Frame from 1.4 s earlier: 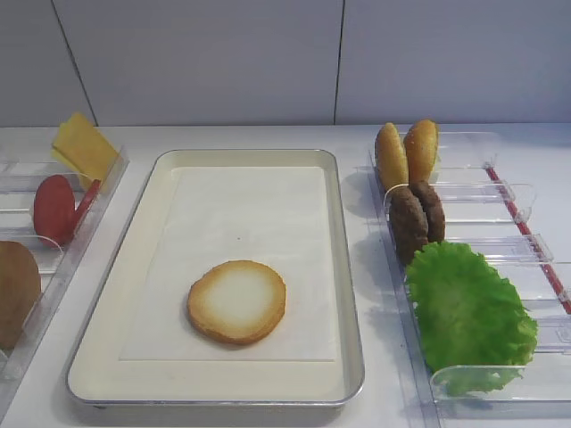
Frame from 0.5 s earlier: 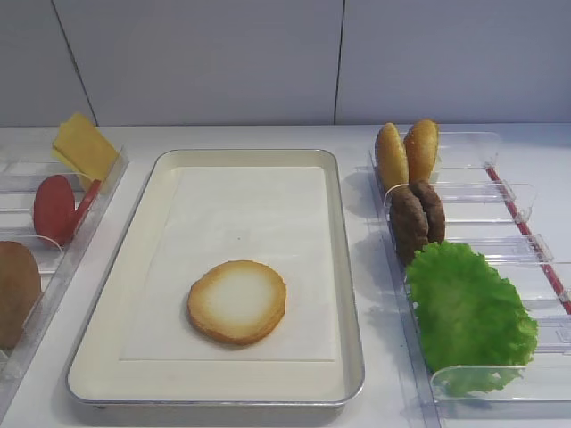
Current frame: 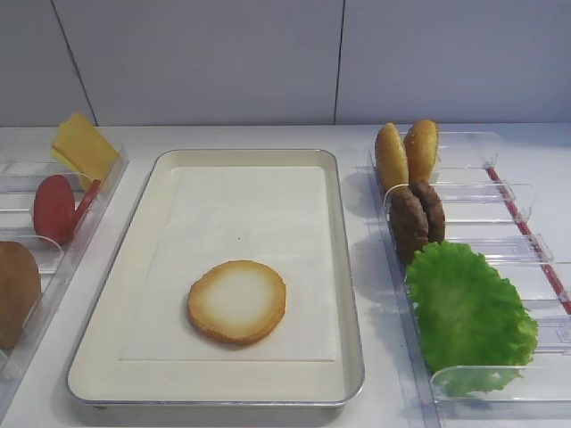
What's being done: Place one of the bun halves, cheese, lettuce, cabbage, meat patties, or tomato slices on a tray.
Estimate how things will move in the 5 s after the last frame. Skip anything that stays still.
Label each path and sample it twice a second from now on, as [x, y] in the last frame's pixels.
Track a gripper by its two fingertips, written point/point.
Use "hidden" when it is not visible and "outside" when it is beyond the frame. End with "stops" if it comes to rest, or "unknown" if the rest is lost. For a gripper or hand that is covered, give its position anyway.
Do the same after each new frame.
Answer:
green lettuce leaf: [466, 307] [466, 307] [466, 307] [466, 307] [463, 308] [461, 309] [461, 309] [461, 308] [461, 308] [461, 307] [467, 267]
black robot gripper: outside outside outside [482, 298]/[476, 279] [477, 300]/[471, 281] [472, 302]/[467, 284] [475, 304]/[470, 286] [478, 303]/[473, 284] [475, 304]/[470, 286] [478, 301]/[474, 283] [486, 260]/[481, 242]

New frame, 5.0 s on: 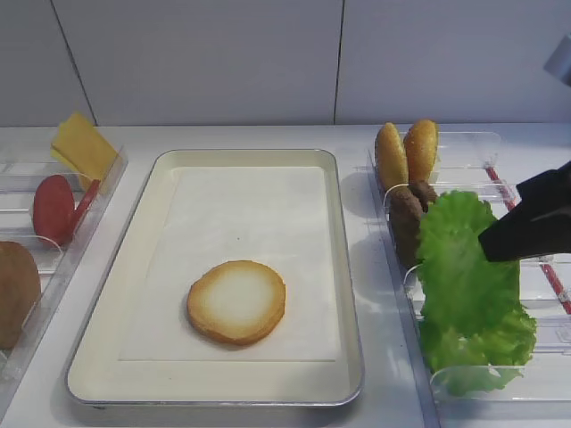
green lettuce leaf: [467, 263] [400, 251] [332, 240] [264, 228] [248, 247] [234, 268] [220, 289] [224, 294] [232, 295] [238, 295] [238, 295]
black robot gripper: [486, 256]/[482, 238] [414, 242]/[410, 225] [342, 229]/[337, 211] [270, 215]/[265, 198] [260, 233]/[258, 218] [253, 251]/[253, 239] [246, 270]/[248, 260] [251, 275]/[254, 264] [243, 281]/[274, 265] [237, 285]/[295, 261] [265, 261]/[321, 232]

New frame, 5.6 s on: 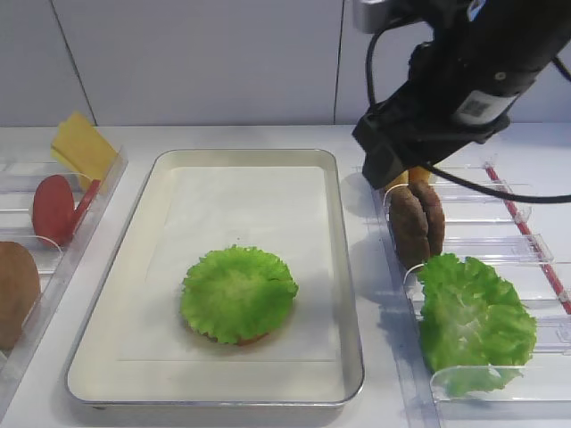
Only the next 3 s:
black robot gripper: [373, 185]/[407, 167] [464, 156]/[500, 138] outside outside outside outside outside

